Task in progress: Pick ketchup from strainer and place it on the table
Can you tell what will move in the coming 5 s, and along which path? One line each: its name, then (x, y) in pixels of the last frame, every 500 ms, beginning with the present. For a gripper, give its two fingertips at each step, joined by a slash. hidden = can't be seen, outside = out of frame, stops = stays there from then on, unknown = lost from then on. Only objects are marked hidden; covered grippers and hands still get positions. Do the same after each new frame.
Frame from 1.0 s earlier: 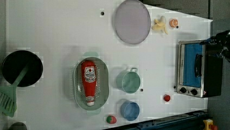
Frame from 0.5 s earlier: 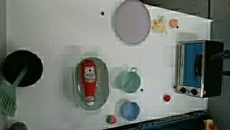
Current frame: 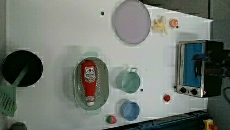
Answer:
red ketchup bottle: (89, 80) (89, 80) (89, 80) (89, 80) (88, 80) (88, 80) (89, 81) (110, 73) (137, 61) (160, 52) (165, 58)
robot gripper: (192, 59)/(205, 71) (157, 67)/(167, 76) (122, 75)/(128, 81) (87, 83)/(90, 86) (84, 79)/(87, 82) (81, 76)/(87, 77) (82, 76)/(88, 77) (104, 66)/(110, 69) (132, 53)/(139, 57) (156, 43)/(163, 48) (162, 49)/(169, 53)

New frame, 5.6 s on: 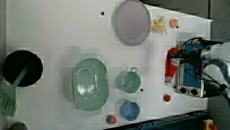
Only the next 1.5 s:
red ketchup bottle: (172, 64) (162, 66) (152, 67) (146, 68)
robot gripper: (169, 57)/(176, 60) (164, 55)/(173, 59) (160, 54)/(170, 58) (157, 54)/(169, 58)

